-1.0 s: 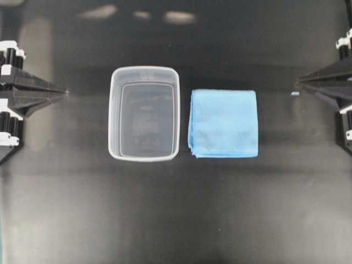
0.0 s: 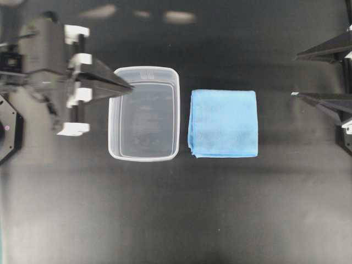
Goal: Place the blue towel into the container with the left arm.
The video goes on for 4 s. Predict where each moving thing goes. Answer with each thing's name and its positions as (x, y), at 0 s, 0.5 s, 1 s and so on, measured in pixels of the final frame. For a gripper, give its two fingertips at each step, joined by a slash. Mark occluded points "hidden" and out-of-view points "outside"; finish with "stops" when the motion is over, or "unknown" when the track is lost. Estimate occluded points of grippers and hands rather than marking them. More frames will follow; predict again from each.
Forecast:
blue towel: (224, 123) (224, 123) (224, 123) (222, 124) (221, 125) (230, 113) (197, 104) (154, 103) (147, 108)
robot's left gripper: (128, 84)/(128, 88) (187, 68)/(189, 106) (232, 86)/(230, 125) (228, 102)/(226, 136) (223, 115)/(221, 135) (230, 114)/(230, 119) (185, 94)/(184, 100) (150, 95)/(150, 101) (147, 97)/(146, 103)
robot's right gripper: (301, 99)/(297, 53) (310, 98)/(306, 51) (315, 97)/(311, 50) stops

